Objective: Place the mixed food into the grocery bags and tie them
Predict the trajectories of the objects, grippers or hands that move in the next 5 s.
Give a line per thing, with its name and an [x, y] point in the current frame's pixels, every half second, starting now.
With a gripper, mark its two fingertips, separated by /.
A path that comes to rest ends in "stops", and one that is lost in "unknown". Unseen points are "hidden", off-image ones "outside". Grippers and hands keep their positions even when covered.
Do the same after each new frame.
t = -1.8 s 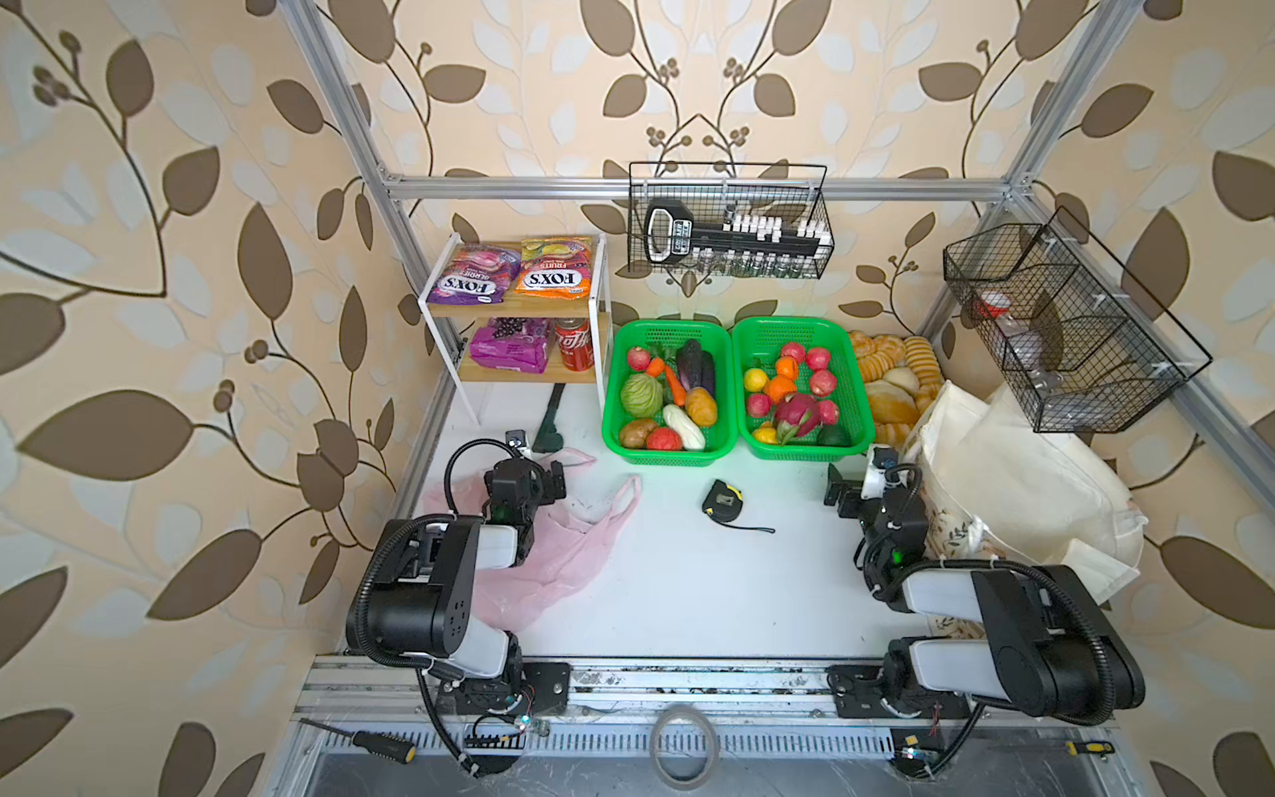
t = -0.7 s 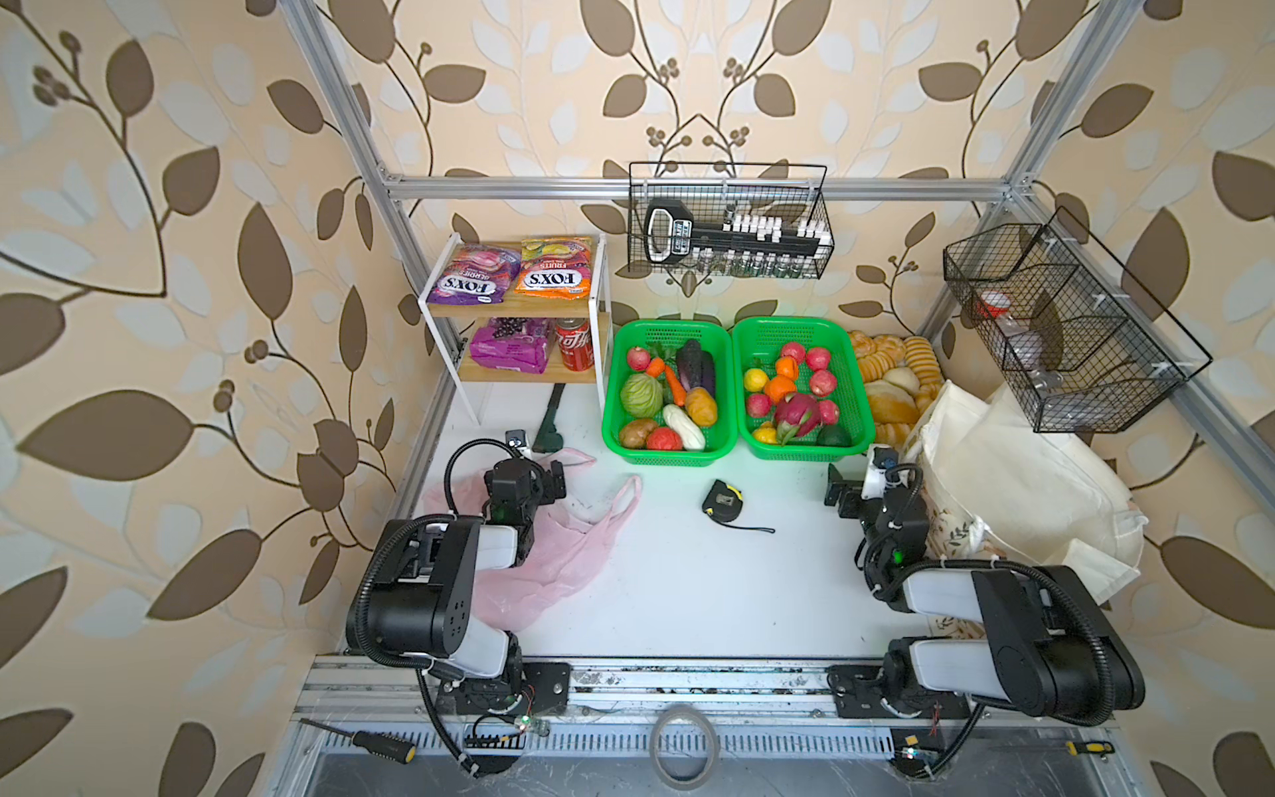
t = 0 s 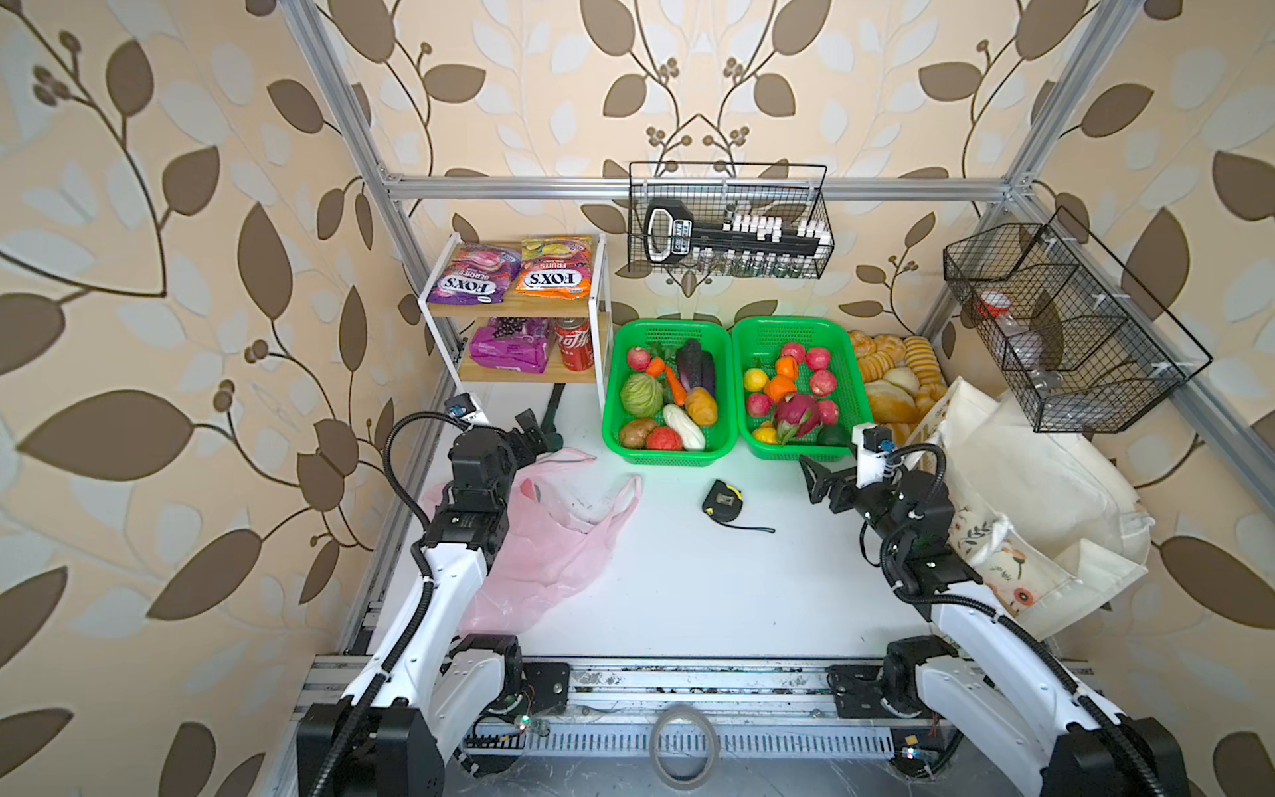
cream canvas tote bag: [1028, 506] [1020, 506] [1014, 506] [1012, 509] [998, 514] [967, 517] [910, 518] [853, 518] [807, 517] stops
robot's left gripper: [480, 435]/[528, 413] [595, 481]/[631, 471] [582, 502]/[625, 491] [558, 560]/[600, 534] [519, 567]/[562, 530] [510, 536]/[557, 503] [511, 523]/[560, 494] [531, 515]/[578, 489] [602, 487]/[641, 468] [683, 476]/[724, 469] [718, 438]/[727, 437]
robot's right gripper: [800, 459]/[846, 446] [739, 517]/[771, 496] [679, 542]/[711, 528] [674, 471]/[721, 454] [931, 427]/[1002, 453] [908, 487]/[910, 488] [789, 487]/[791, 487] [692, 472]/[714, 469] [843, 400]/[889, 412] [856, 466]/[881, 476] [860, 449]/[865, 452]

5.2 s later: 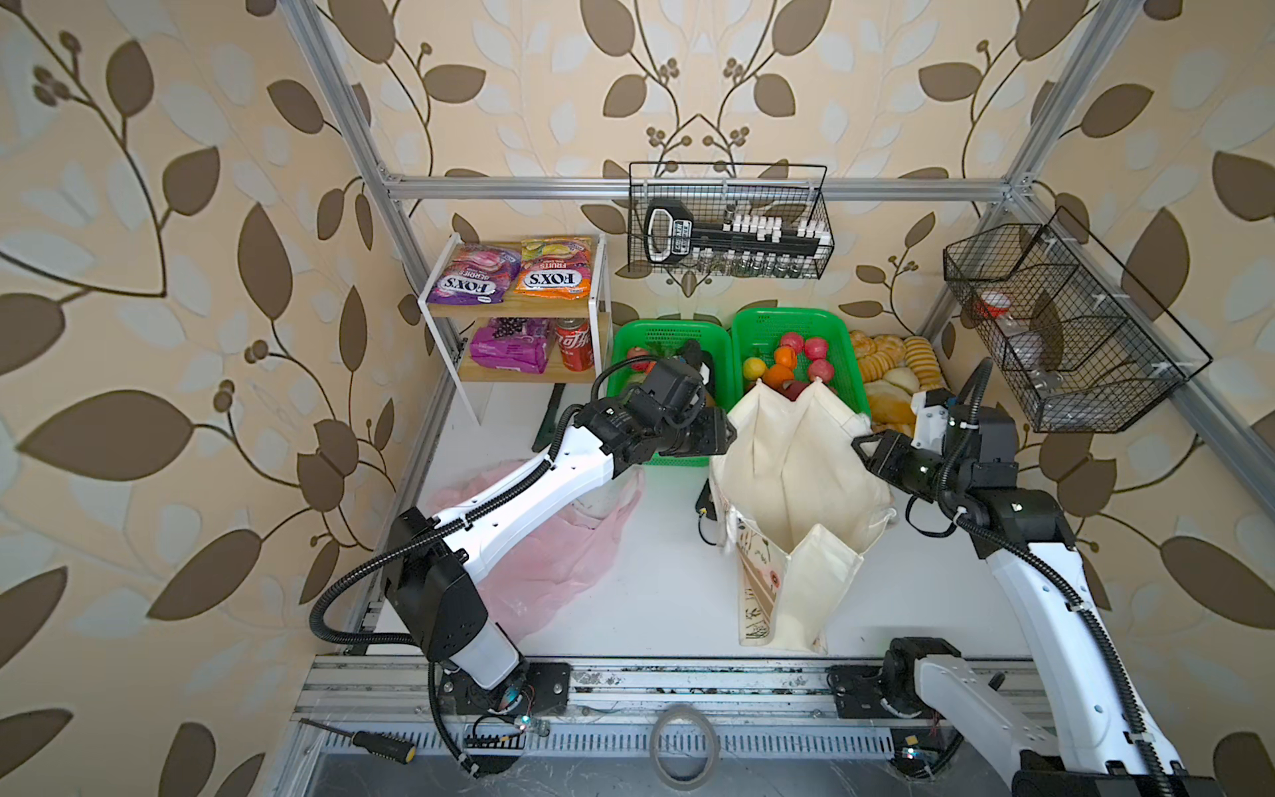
robot's left gripper: [708, 435]/[735, 433] [586, 394]/[637, 391] [507, 417]/[551, 406] [542, 372]/[577, 378] [549, 358]/[584, 365] [555, 347]/[590, 356] [558, 339]/[591, 347] [559, 338]/[593, 345] [564, 338]/[593, 345] [560, 346]/[590, 353] [559, 348]/[589, 354]
robot's right gripper: [853, 442]/[872, 452] [870, 425]/[914, 434] [851, 428]/[877, 411] [839, 428]/[864, 414] [838, 434]/[868, 424] stops

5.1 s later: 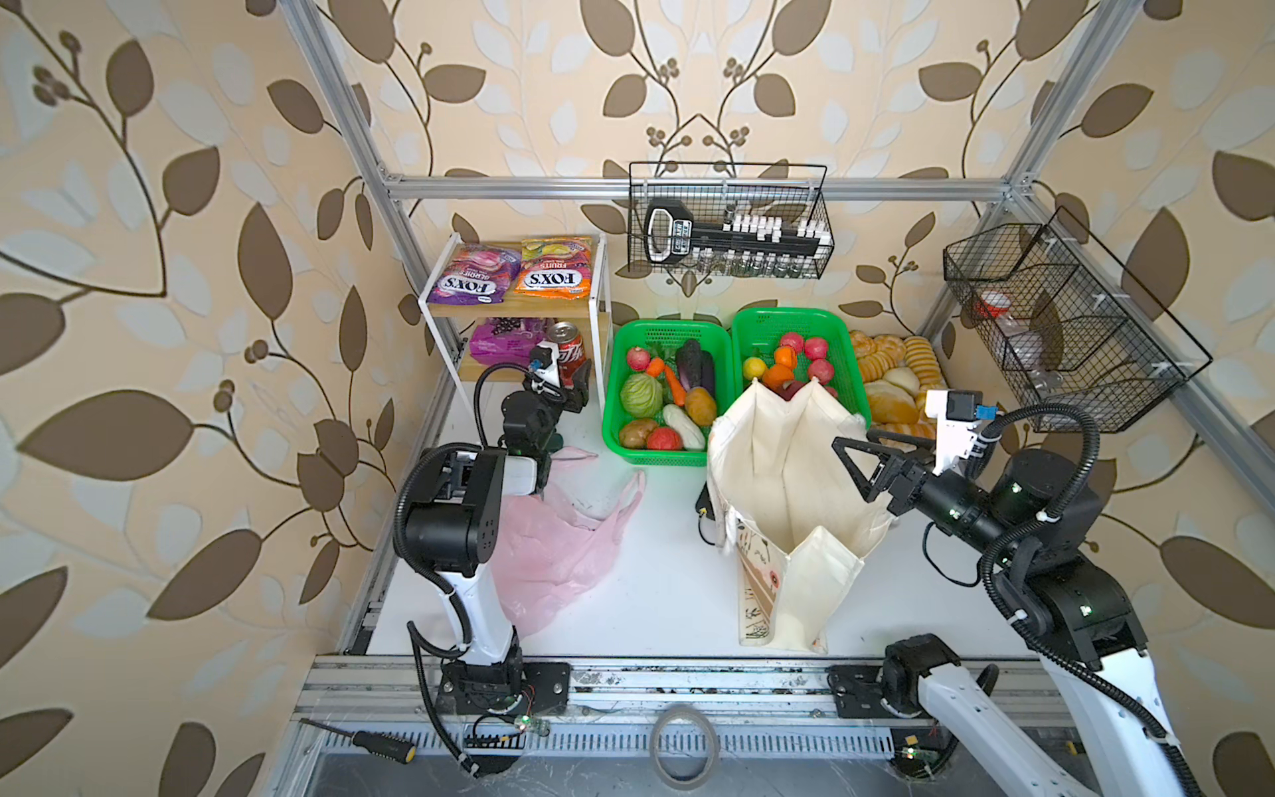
red cola can: [568, 353] [549, 374] [628, 426] [689, 462] [703, 478] [699, 480] [697, 480] [697, 480] [712, 473] [748, 466] [790, 472]
robot's left gripper: [557, 355]/[587, 361] [534, 381]/[569, 387] [626, 421]/[649, 450] [700, 460]/[712, 501] [697, 470]/[706, 512] [696, 468]/[705, 512] [695, 468]/[704, 513] [694, 472]/[703, 516] [694, 471]/[703, 515] [674, 430]/[700, 487] [689, 439]/[725, 449]
robot's right gripper: [835, 440]/[866, 434] [831, 442]/[859, 434] [809, 449]/[828, 429] [748, 478]/[776, 436] [721, 496]/[747, 444] [697, 494]/[728, 446] [689, 495]/[711, 462] [686, 493]/[709, 459] [690, 493]/[709, 465] [767, 445]/[798, 429] [776, 478]/[808, 466]

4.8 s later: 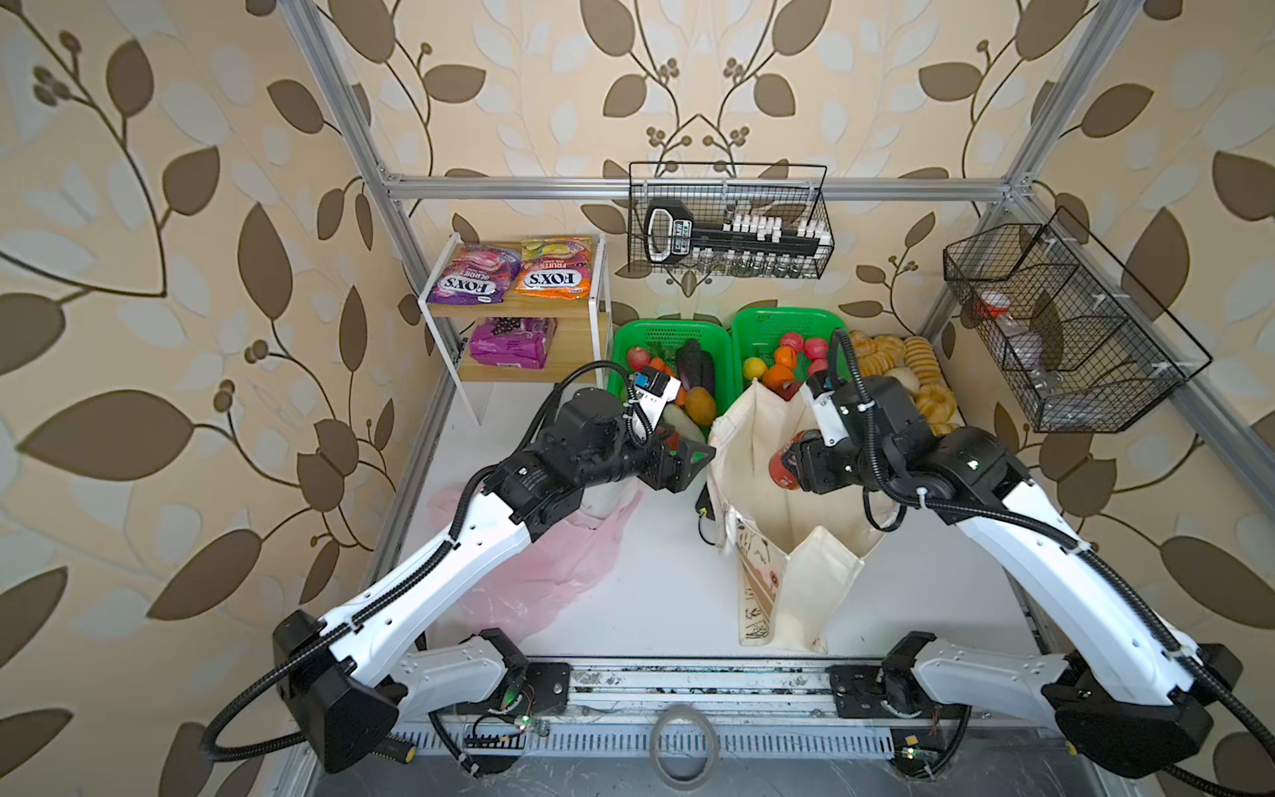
red cola can: [797, 460] [777, 494] [772, 497] [770, 489] [767, 484] [769, 489] stops
robot's left gripper: [677, 431]/[714, 452] [696, 454]/[726, 456] [716, 460]/[720, 459] [718, 457]/[721, 456] [719, 458]/[721, 457] [719, 458]/[724, 457] [715, 459]/[729, 455] [716, 458]/[729, 454] [720, 456]/[726, 454] [705, 450]/[728, 448] [555, 393]/[587, 382]
robot's right gripper: [785, 460]/[819, 450] [766, 490]/[797, 477] [763, 492]/[793, 481] [758, 481]/[788, 475] [757, 479]/[788, 475] [757, 484]/[787, 480] [751, 477]/[789, 472] [749, 466]/[793, 460] [754, 440]/[799, 435] [772, 426]/[814, 418] [784, 434]/[814, 421]

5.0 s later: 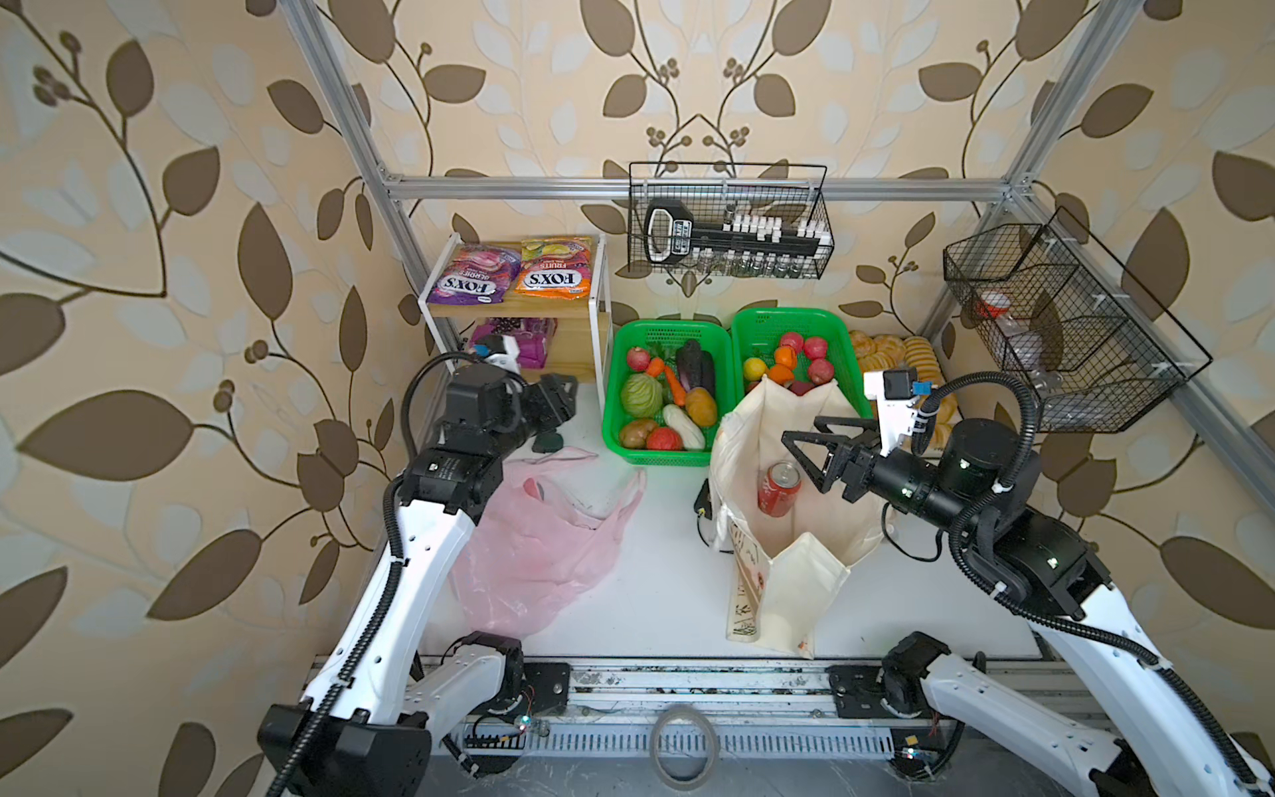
robot's left gripper: [542, 395]/[573, 382] [517, 405]/[523, 377] [523, 361]/[518, 334] [527, 361]/[520, 332] [524, 351]/[522, 345] [523, 360]/[522, 359] [528, 377]/[523, 350] [527, 370]/[527, 369] [531, 398]/[528, 368] [529, 379]/[528, 349] [526, 370]/[526, 366]
robot's right gripper: [785, 435]/[815, 422] [795, 449]/[824, 437] [804, 455]/[837, 443] stops

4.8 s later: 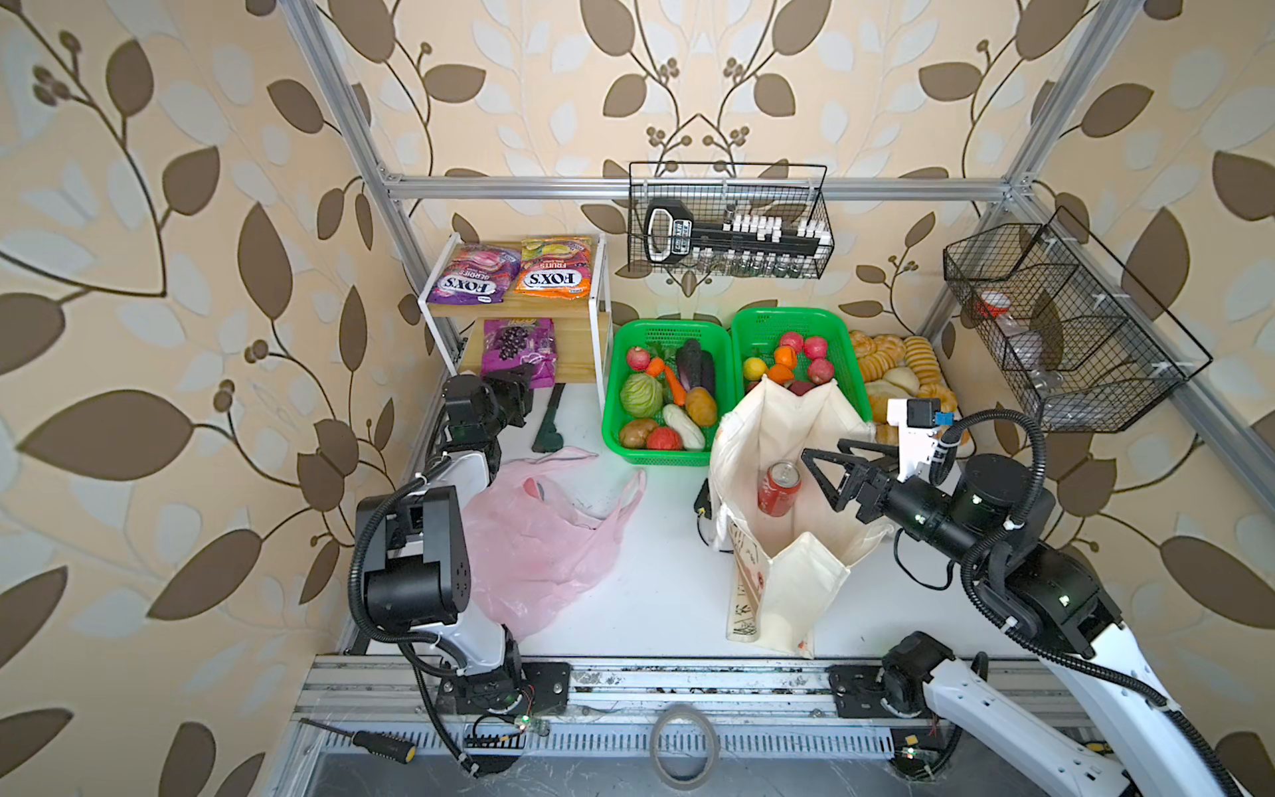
magenta grape candy packet: [518, 353] [514, 361] [519, 354] [592, 364] [731, 410] [765, 457] [780, 487] [794, 508] [791, 533] [783, 542] [773, 538]
robot's left gripper: [531, 377]/[530, 366] [525, 376]/[525, 372] [526, 371]/[526, 368] [593, 384]/[595, 382] [724, 427]/[726, 428] [745, 476]/[748, 478] [766, 485]/[769, 489] [778, 519]/[782, 521] [781, 552]/[785, 554] [780, 569]/[784, 571] [773, 537]/[821, 561]
robot's right gripper: [804, 452]/[838, 444] [806, 452]/[839, 445] [811, 448]/[844, 439] [807, 437]/[836, 429] [838, 433]/[879, 435] [867, 461]/[921, 478] [850, 472]/[874, 479] [856, 473]/[860, 474] stops

